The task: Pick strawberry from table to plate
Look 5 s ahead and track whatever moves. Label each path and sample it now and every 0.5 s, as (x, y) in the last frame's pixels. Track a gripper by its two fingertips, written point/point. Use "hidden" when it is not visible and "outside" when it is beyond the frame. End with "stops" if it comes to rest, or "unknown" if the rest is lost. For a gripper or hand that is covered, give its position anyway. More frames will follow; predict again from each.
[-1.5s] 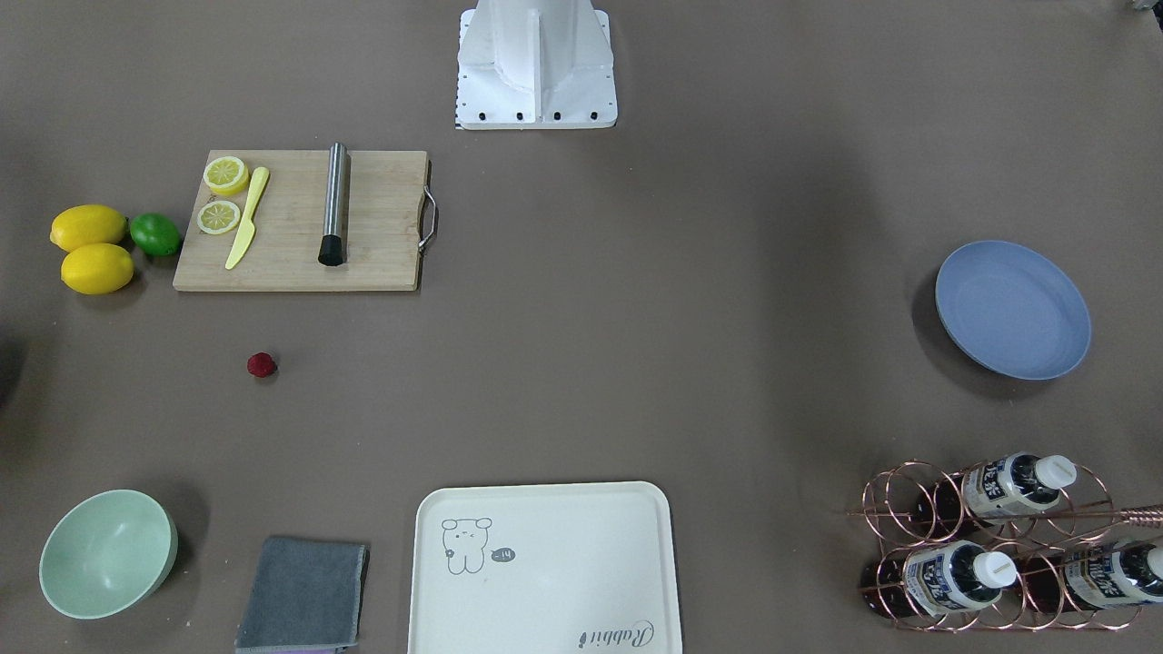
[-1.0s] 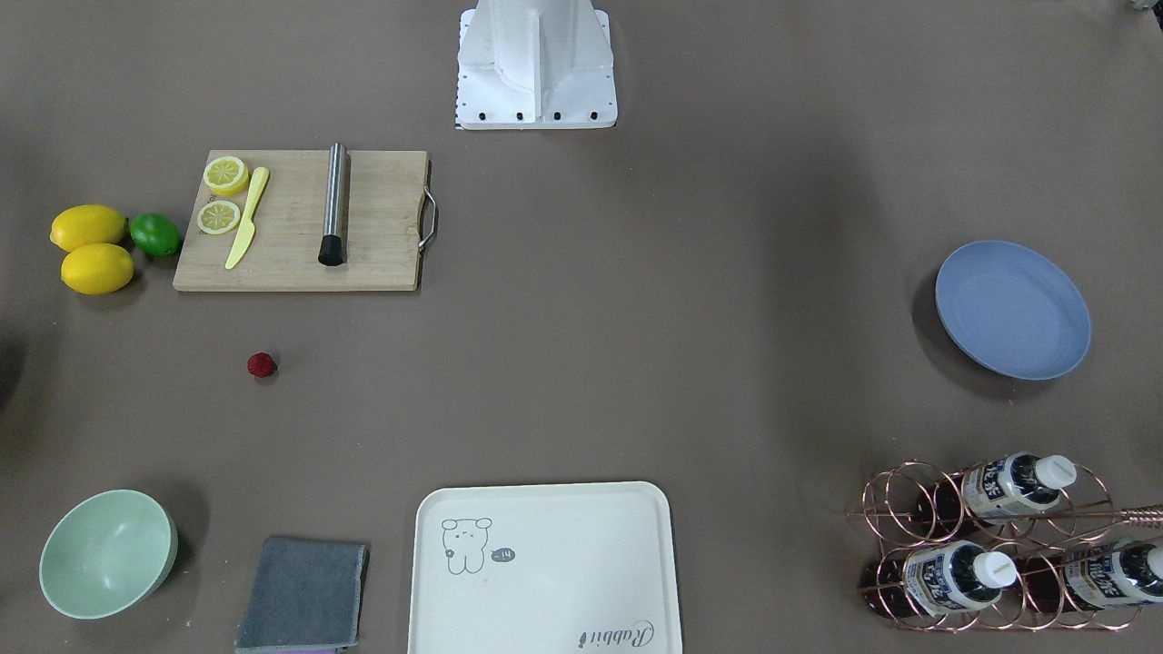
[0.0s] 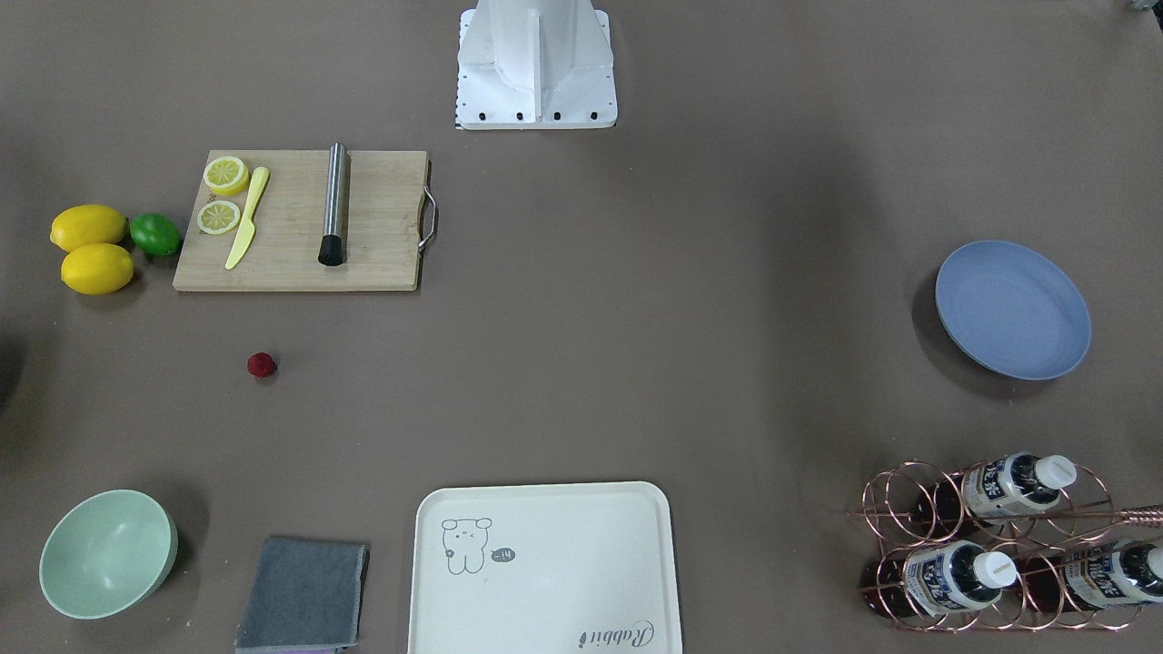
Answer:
robot's left gripper: outside outside outside outside outside outside outside/(1157, 305) (1142, 331)/(1083, 315) (1111, 329)/(1056, 313) (1100, 327)/(1047, 312) (1076, 327)/(1050, 319)
robot's right gripper: outside outside outside outside outside outside outside outside outside (3, 328)/outside (66, 327)/outside

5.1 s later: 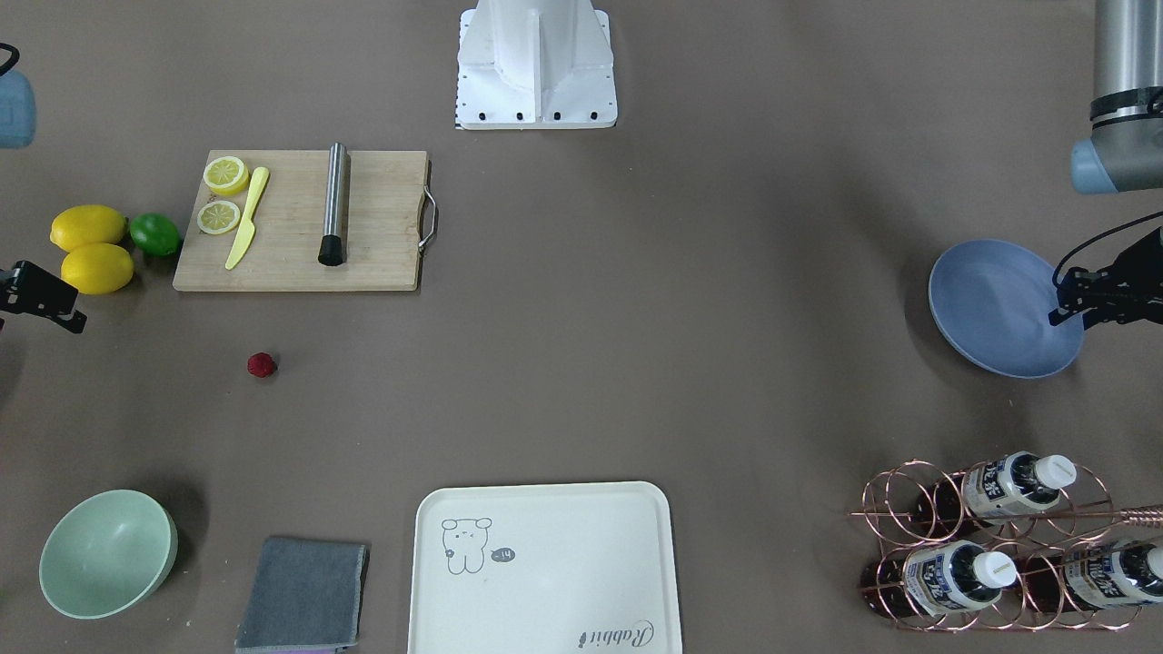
blue plate: (1007, 307) (974, 308) (941, 309) (845, 304) (679, 286) (593, 277) (525, 272) stops
red strawberry: (262, 365) (262, 365) (262, 365) (262, 365) (262, 365) hidden hidden (262, 365) (264, 365) (277, 359) (344, 320)
robot's left gripper: (1074, 326)/(1051, 319) (1057, 324)/(1054, 323) (1016, 315)/(1014, 314) (917, 303)/(915, 302) (740, 279)/(738, 279) (616, 264)/(614, 264) (600, 258)/(596, 257) (630, 255)/(580, 253) (640, 251)/(586, 249) (648, 247)/(595, 244) (685, 254)/(630, 251)
robot's right gripper: (80, 326)/(2, 330) (126, 323)/(51, 328) (138, 323)/(63, 328) (166, 337)/(90, 344) (209, 374)/(132, 382) (254, 398)/(183, 401) (285, 385)/(217, 387) (293, 375)/(227, 376) (290, 371)/(232, 372) (283, 369)/(260, 370) (322, 330)/(298, 331)

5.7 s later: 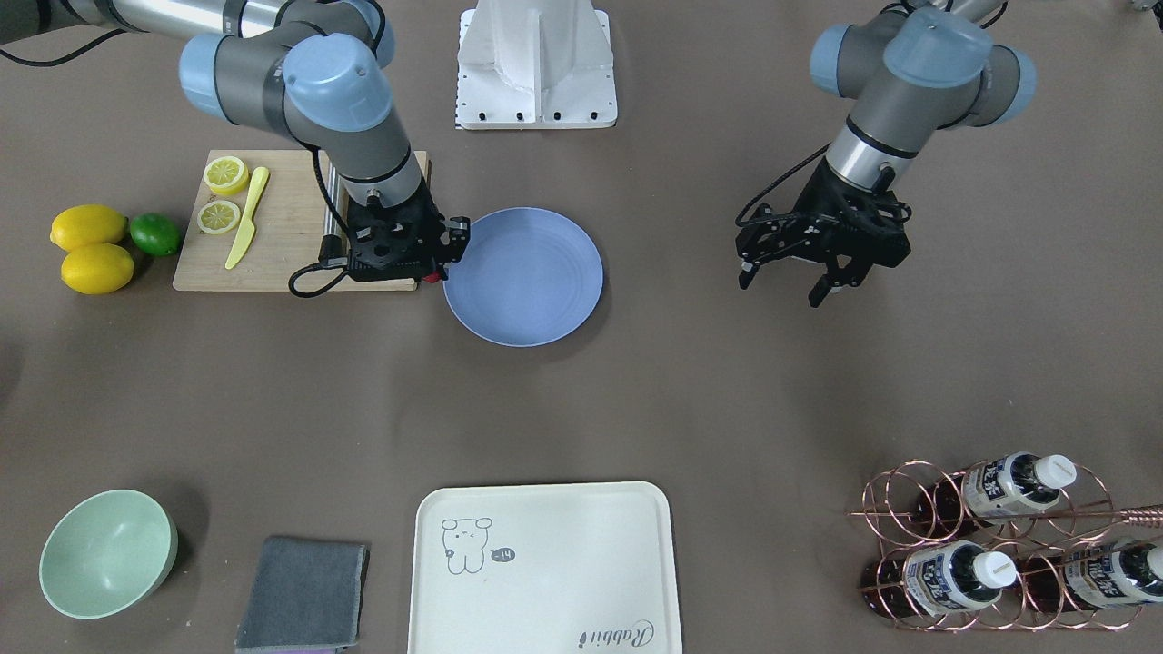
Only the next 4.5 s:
red strawberry: (433, 271) (473, 261) (503, 256) (511, 259) (519, 263) stops
robot's left gripper: (807, 303)/(743, 287) (894, 330)/(825, 315) (945, 327)/(879, 318) (1005, 313)/(938, 302) (1033, 303)/(966, 291) (1079, 282)/(1015, 271) outside/(1119, 236) outside outside outside
robot's right gripper: (442, 278)/(419, 281) (492, 258)/(471, 260) (515, 265)/(494, 266) (525, 269)/(505, 271) (553, 266)/(502, 268) (495, 280)/(429, 279) (279, 312)/(202, 318) (40, 308)/outside outside outside

